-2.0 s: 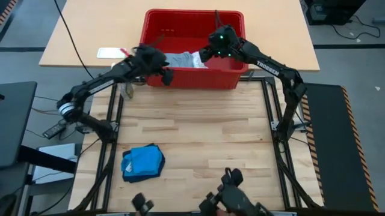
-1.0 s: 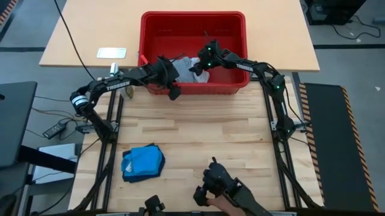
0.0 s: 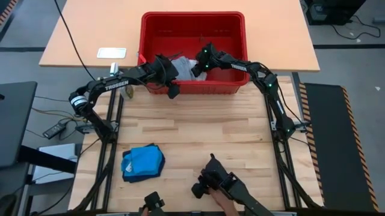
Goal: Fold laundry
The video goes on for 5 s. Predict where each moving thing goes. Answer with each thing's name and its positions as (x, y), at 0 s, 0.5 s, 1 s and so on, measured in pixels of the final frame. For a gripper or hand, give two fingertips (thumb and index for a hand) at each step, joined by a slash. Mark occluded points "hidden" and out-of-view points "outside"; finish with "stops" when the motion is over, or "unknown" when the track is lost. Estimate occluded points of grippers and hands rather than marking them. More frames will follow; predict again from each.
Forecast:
white shirt: (194, 68) (201, 34) (208, 52) (212, 85) (215, 118) (219, 135) (223, 136) (221, 126) (212, 121) (208, 134) (209, 138)
hand on the right: (208, 190)/(218, 186) (223, 200)/(232, 195) outside outside outside outside outside outside outside outside outside
robot's left gripper: (174, 78)/(179, 86) (174, 78)/(178, 85) (174, 60)/(179, 69) (180, 74)/(180, 83) (180, 98)/(181, 108) (191, 120)/(193, 129) (209, 121)/(208, 132) (210, 118)/(210, 120) (200, 104)/(200, 104) (194, 144)/(194, 144) (197, 125)/(199, 130)
robot's right gripper: (191, 70)/(192, 70) (195, 28)/(196, 28) (219, 29)/(219, 29) (228, 71)/(229, 70) (221, 109)/(221, 108) (227, 125)/(227, 124) (231, 123)/(231, 122) (230, 115)/(230, 113) (228, 97)/(229, 95) (223, 139)/(224, 138) (227, 135)/(229, 134)

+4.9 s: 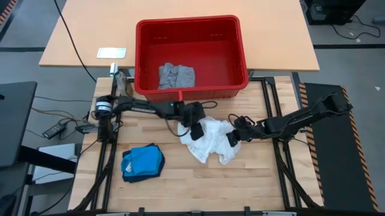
white shirt: (209, 138) (209, 138) (210, 138) (213, 139) (214, 138) (217, 136) (213, 130) (206, 123) (203, 146) (203, 151) (204, 151)
robot's left gripper: (200, 124)/(202, 127) (197, 115)/(200, 120) (204, 130)/(206, 136) (205, 148)/(209, 153) (207, 145)/(208, 147) (189, 130)/(189, 130) (159, 117)/(159, 117) (157, 114)/(157, 114) (165, 158)/(165, 158) (165, 164)/(168, 167) (153, 141)/(160, 145)
robot's right gripper: (227, 134)/(228, 134) (226, 135)/(231, 133) (226, 126)/(229, 124) (233, 149)/(236, 147) (229, 150)/(232, 148) (250, 139)/(250, 139) (256, 114)/(256, 114) (258, 106)/(258, 106) (255, 160)/(255, 160) (256, 180)/(259, 178) (252, 151)/(259, 148)

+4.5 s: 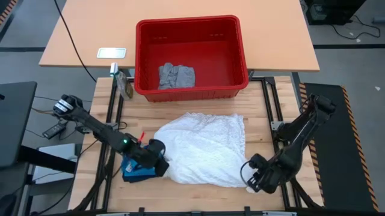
white shirt: (203, 151) (204, 151) (205, 152) (206, 145) (208, 136) (208, 136) (208, 136) (208, 133) (209, 130) (207, 111) (204, 106)
robot's left gripper: (165, 164)/(168, 167) (153, 141)/(160, 145) (160, 133)/(166, 136) (166, 120)/(172, 122) (165, 113)/(170, 116) (160, 128)/(165, 131) (163, 133)/(168, 136) (171, 133)/(171, 133) (169, 121)/(169, 121) (145, 97)/(145, 97) (143, 82)/(143, 82)
robot's right gripper: (256, 180)/(259, 178) (252, 151)/(259, 148) (239, 148)/(243, 145) (239, 130)/(243, 128) (238, 124)/(242, 122) (241, 132)/(246, 131) (243, 138)/(250, 136) (242, 139)/(243, 139) (247, 121)/(248, 120) (266, 93)/(267, 93) (270, 80)/(271, 80)

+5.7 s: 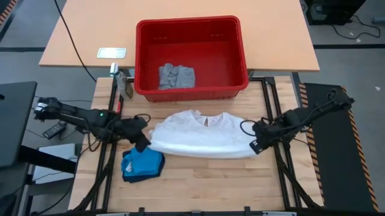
white shirt: (203, 136) (208, 130) (209, 128) (211, 139) (213, 149) (212, 161) (210, 164) (210, 164) (215, 170) stops
robot's left gripper: (151, 144)/(151, 144) (161, 112)/(161, 112) (166, 109)/(169, 110) (173, 123)/(176, 126) (178, 137)/(180, 140) (184, 131)/(185, 134) (171, 133)/(173, 135) (167, 143)/(175, 146) (175, 145)/(182, 149) (176, 144)/(182, 147) (184, 139)/(189, 143)
robot's right gripper: (258, 149)/(258, 149) (257, 124)/(257, 123) (247, 113)/(254, 111) (231, 123)/(235, 120) (233, 151)/(237, 149) (216, 172)/(220, 171) (205, 134)/(209, 131) (201, 133)/(205, 127) (213, 151)/(216, 147) (213, 137)/(218, 131) (200, 140)/(205, 134)

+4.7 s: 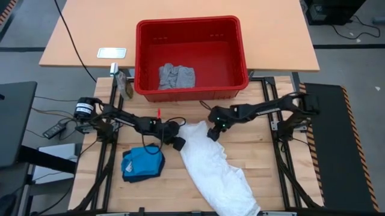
white shirt: (216, 172) (218, 172) (217, 165) (207, 120) (208, 118) (208, 145) (209, 142) (204, 139) (203, 138) stops
robot's left gripper: (177, 142)/(183, 145) (186, 140)/(190, 143) (191, 135)/(191, 135) (188, 100)/(188, 101) (198, 133)/(198, 133) (194, 149)/(194, 150) (195, 129)/(195, 130) (191, 124)/(192, 126) (182, 123)/(183, 125) (189, 148)/(189, 153) (193, 158)/(191, 170)
robot's right gripper: (207, 137)/(213, 130) (200, 140)/(203, 136) (204, 134)/(204, 133) (208, 93)/(208, 92) (216, 121)/(216, 120) (216, 152)/(216, 151) (216, 132)/(217, 131) (213, 130)/(218, 125) (216, 134)/(219, 129) (223, 156)/(221, 145) (221, 162)/(217, 150)

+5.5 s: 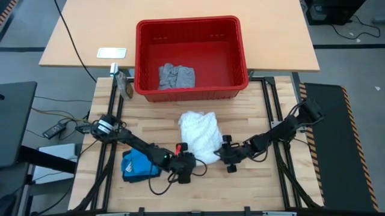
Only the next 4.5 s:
white shirt: (200, 138) (208, 151) (204, 143) (203, 140) (205, 142) (207, 149) (228, 162) (247, 170) (250, 171) (250, 171)
robot's left gripper: (192, 159)/(193, 165) (198, 157)/(198, 158) (191, 131)/(191, 131) (190, 131)/(190, 131) (189, 134)/(192, 136) (187, 133)/(191, 135) (181, 127)/(185, 130) (185, 133)/(189, 135) (191, 123)/(195, 127) (177, 77)/(182, 80)
robot's right gripper: (218, 159)/(217, 153) (220, 161)/(220, 160) (216, 139)/(216, 139) (212, 126)/(215, 123) (204, 140)/(203, 135) (196, 149)/(195, 144) (222, 169)/(220, 166) (244, 175)/(242, 172) (237, 169)/(233, 165) (203, 119)/(204, 113)

